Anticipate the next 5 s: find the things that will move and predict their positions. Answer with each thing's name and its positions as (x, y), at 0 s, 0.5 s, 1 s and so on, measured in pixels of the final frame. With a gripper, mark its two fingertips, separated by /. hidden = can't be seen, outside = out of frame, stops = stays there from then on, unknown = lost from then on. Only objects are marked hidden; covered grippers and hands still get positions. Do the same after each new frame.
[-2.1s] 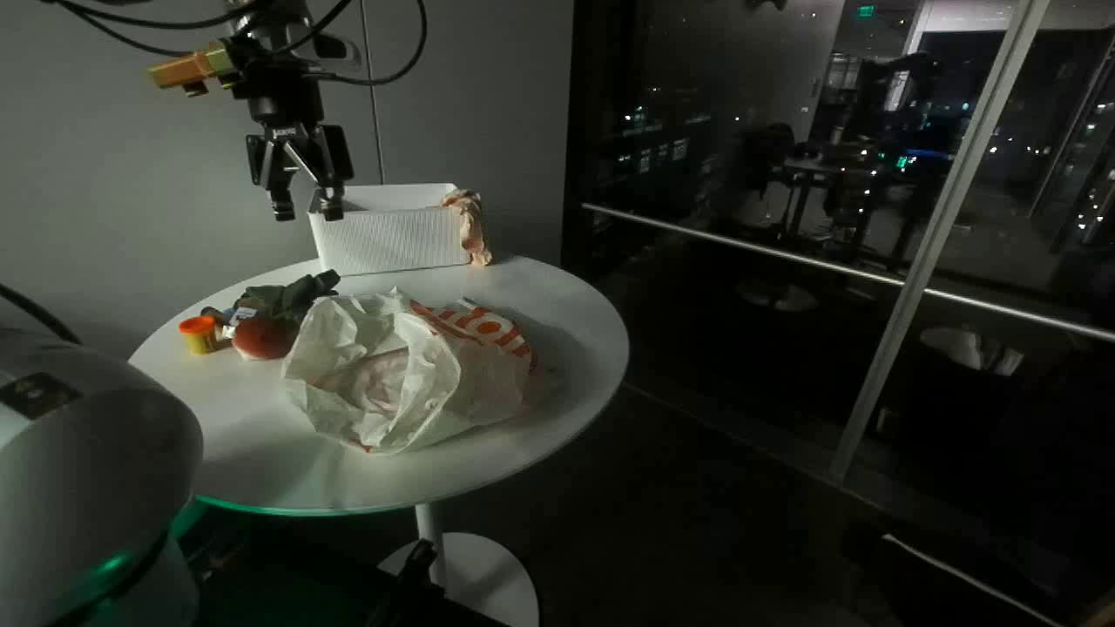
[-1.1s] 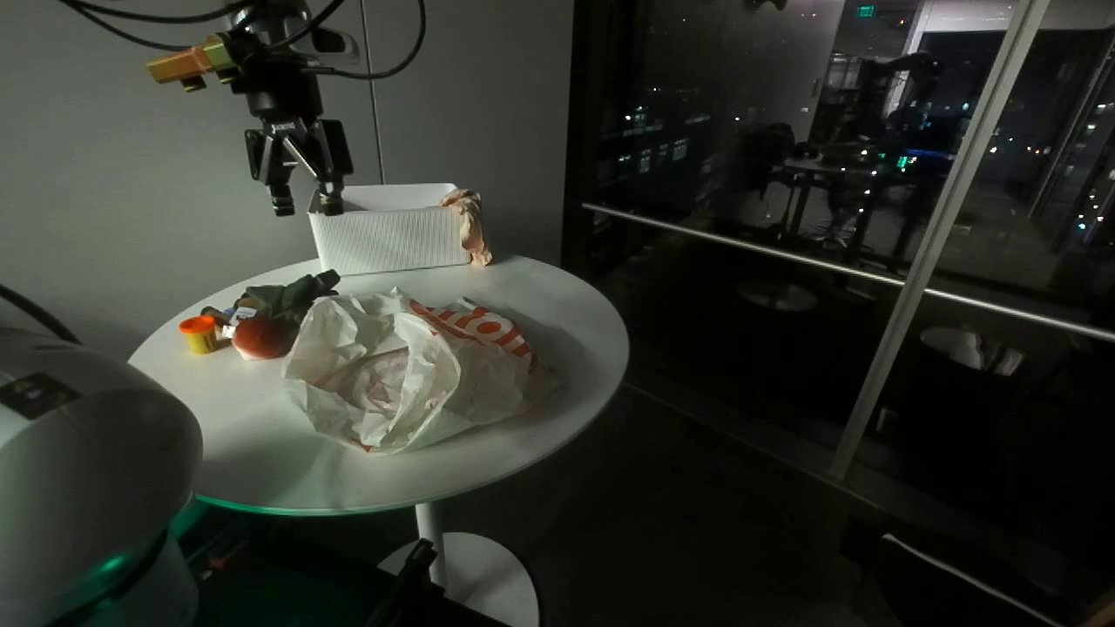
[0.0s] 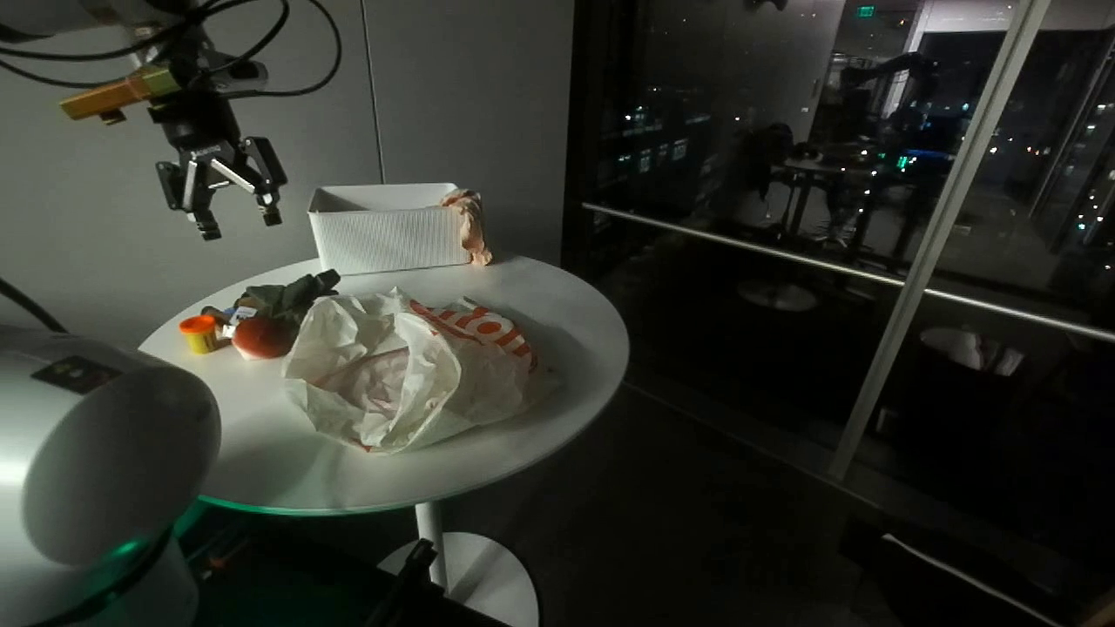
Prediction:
red plush radish with green leaves: (268, 324) (268, 324) (268, 324) (268, 324) (268, 324) (268, 324) (268, 325) (267, 325) (257, 313) (241, 304) (253, 326)
gripper: (276, 224)/(220, 239) (288, 220)/(232, 236) (286, 257)/(227, 264) (272, 291)/(211, 301) (269, 310)/(207, 321) (281, 311)/(222, 324) (289, 346)/(232, 357) (272, 352)/(245, 358) (246, 336)/(236, 337) (228, 308)/(218, 308) (242, 343)/(232, 342)

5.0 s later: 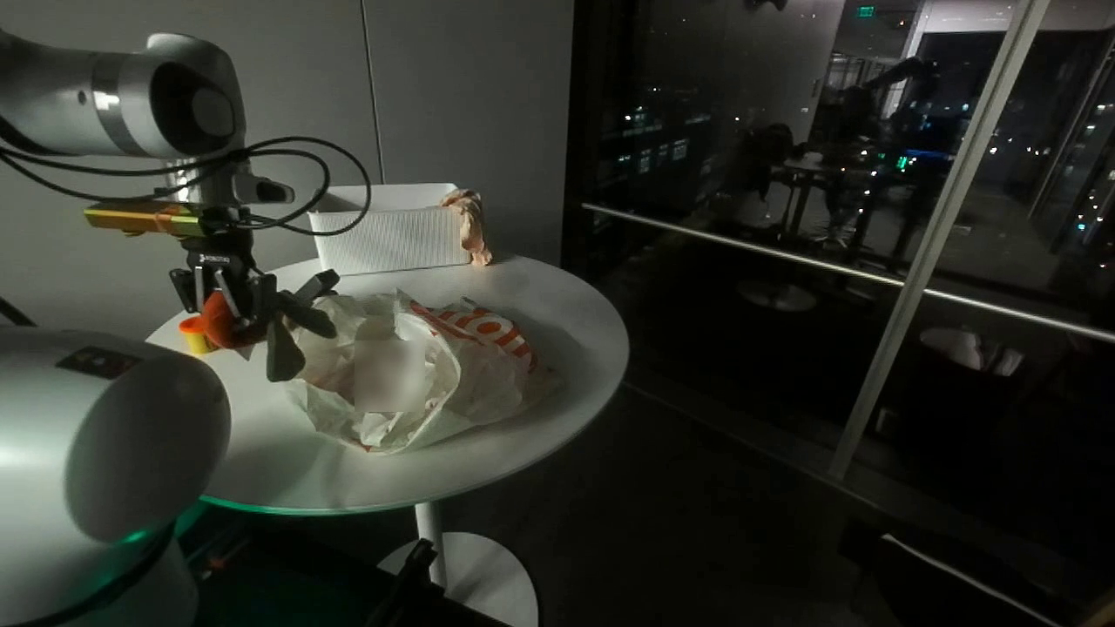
red plush radish with green leaves: (253, 326) (325, 354) (385, 366) (404, 362) (398, 363) stops
gripper: (242, 343)/(232, 342) (317, 368)/(309, 368) (394, 382)/(388, 384) (422, 374)/(415, 378) (409, 356)/(388, 372) (349, 324)/(313, 345) (278, 290)/(231, 309) (279, 269)/(230, 291) (273, 272)/(220, 286) (204, 301)/(139, 303) (197, 329)/(134, 342)

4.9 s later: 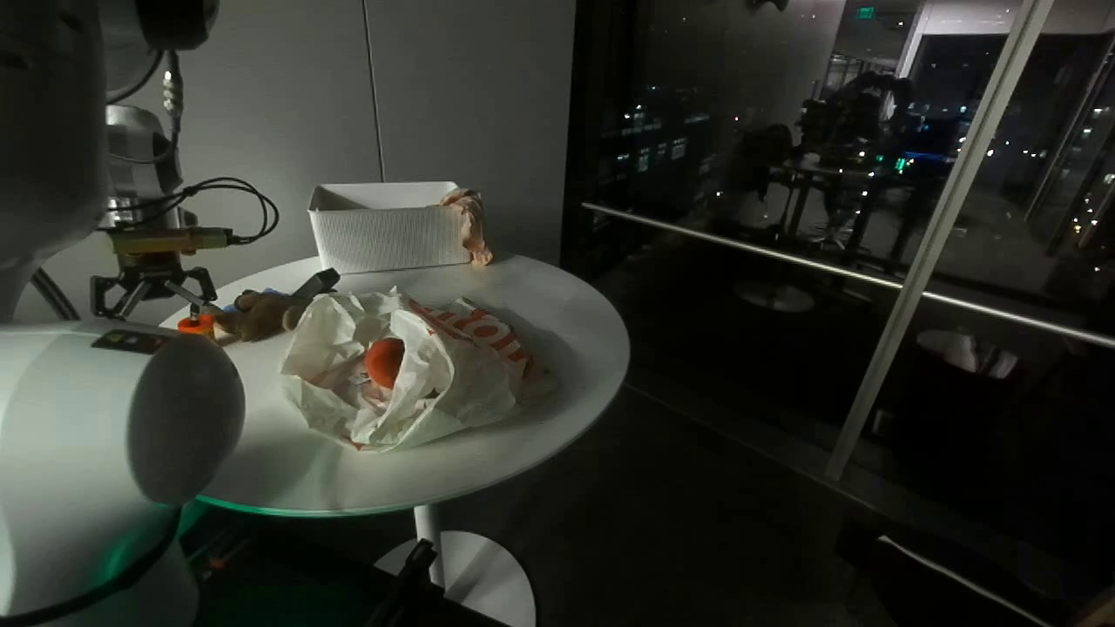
yellow tub with orange lid: (197, 333) (203, 329) (204, 329) (204, 329) (209, 325) (209, 322) (207, 320) (204, 319) (200, 319) (197, 319) (158, 318)
gripper: (196, 328)/(132, 340) (200, 312)/(140, 333) (210, 307)/(153, 330) (231, 310)/(180, 336) (240, 311)/(202, 334) (235, 315)/(221, 323) (243, 311)/(219, 322) (214, 298)/(158, 315) (219, 307)/(165, 323) (230, 314)/(179, 332) (239, 324)/(205, 337)

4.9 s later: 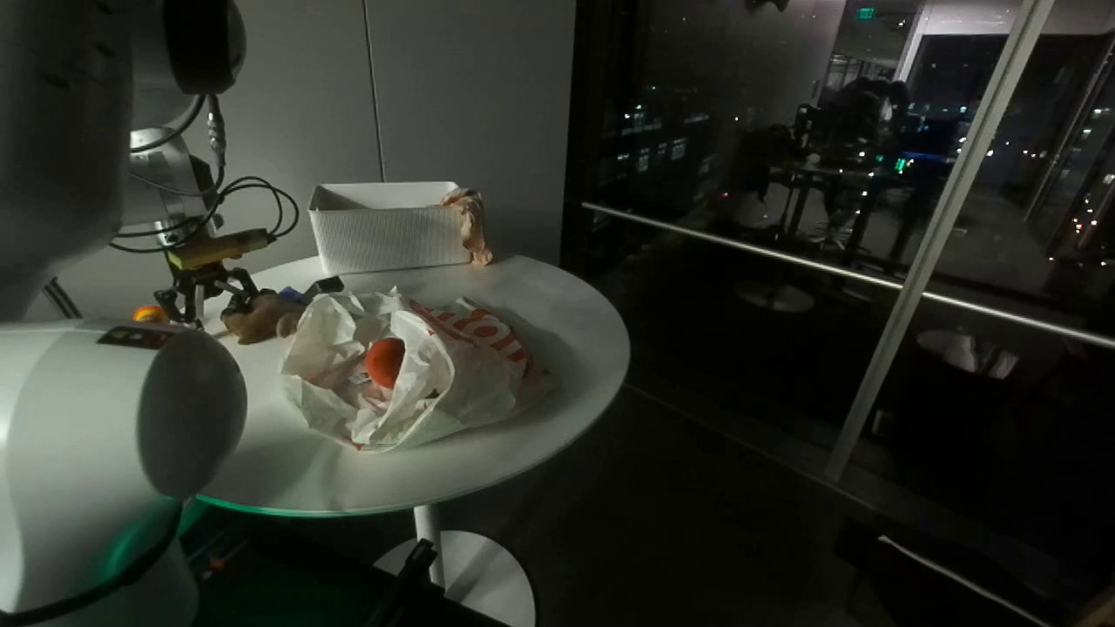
yellow tub with orange lid: (152, 319) (198, 317) (188, 317) (179, 317) (183, 316) (189, 313) (230, 312) (272, 311) (312, 321) (343, 349) (363, 366)
gripper: (237, 324)/(206, 337) (244, 316)/(195, 332) (229, 312)/(172, 323) (201, 320)/(140, 324) (209, 329)/(165, 337) (207, 326)/(183, 329) (247, 294)/(241, 294) (300, 317)/(294, 317) (340, 352)/(335, 350) (384, 368)/(364, 366) (361, 323)/(324, 327)

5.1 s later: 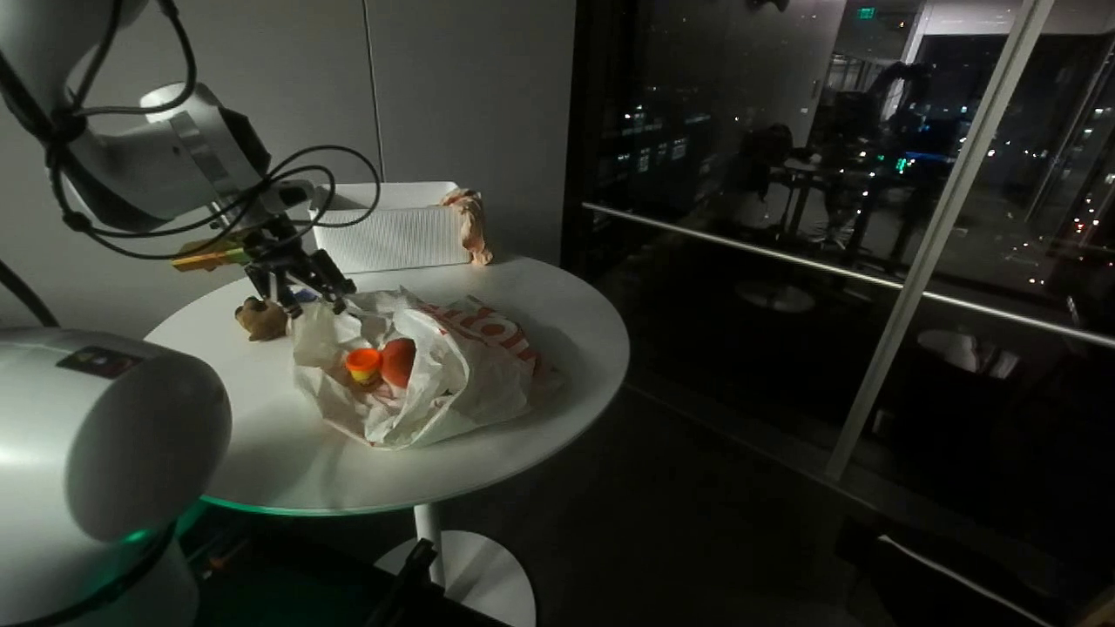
red plush radish with green leaves: (406, 364) (381, 358) (355, 353) stops
yellow tub with orange lid: (364, 366) (343, 360) (322, 354) stops
brown plush animal: (270, 315) (270, 315) (270, 315) (270, 315) (270, 315) (267, 307) (260, 288) (253, 269) (232, 233) (189, 242) (200, 276)
white plastic bag with red print: (420, 367) (397, 362) (374, 356) stops
gripper: (339, 310)/(298, 315) (281, 293)/(231, 302) (310, 272)/(275, 297) (291, 250)/(258, 280) (270, 258)/(227, 282) (303, 300)/(258, 321) (299, 312)/(273, 321) (264, 276)/(257, 279) (238, 216)/(232, 219) (186, 220)/(178, 220) (219, 257)/(211, 256)

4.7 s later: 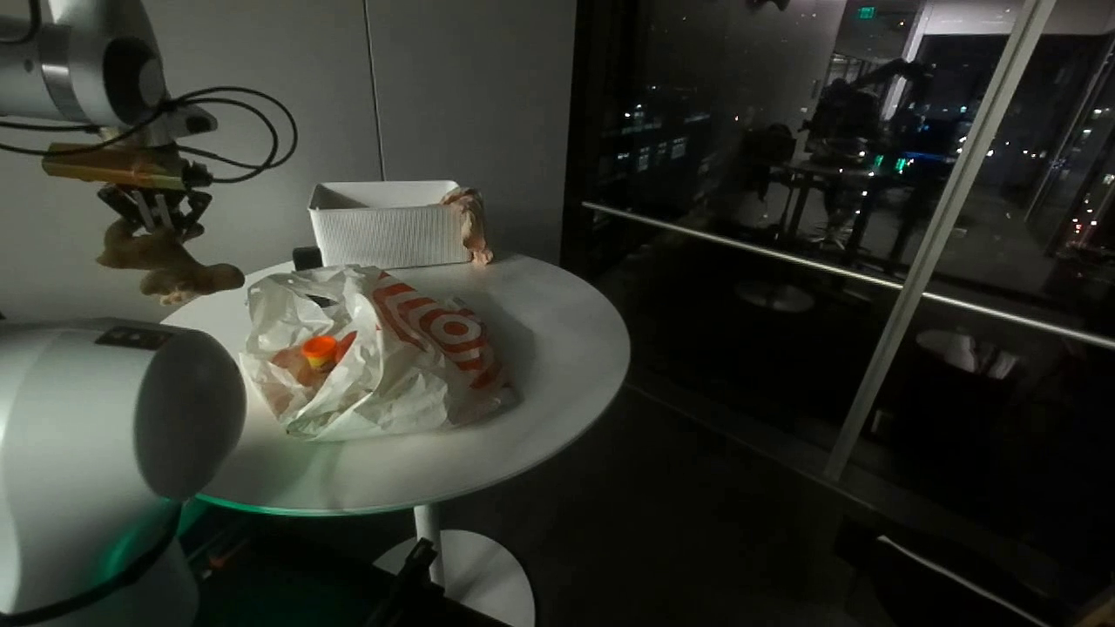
brown plush animal: (164, 263) (231, 287) (278, 313) (293, 341) (317, 323) (342, 320) (326, 331) stops
gripper: (179, 247)/(170, 247) (257, 266)/(251, 265) (309, 300)/(304, 297) (326, 326)/(321, 323) (351, 307)/(347, 305) (382, 296)/(379, 296) (374, 333)/(358, 332) (324, 292)/(283, 292) (248, 266)/(189, 273) (231, 254)/(175, 273) (275, 236)/(226, 246)

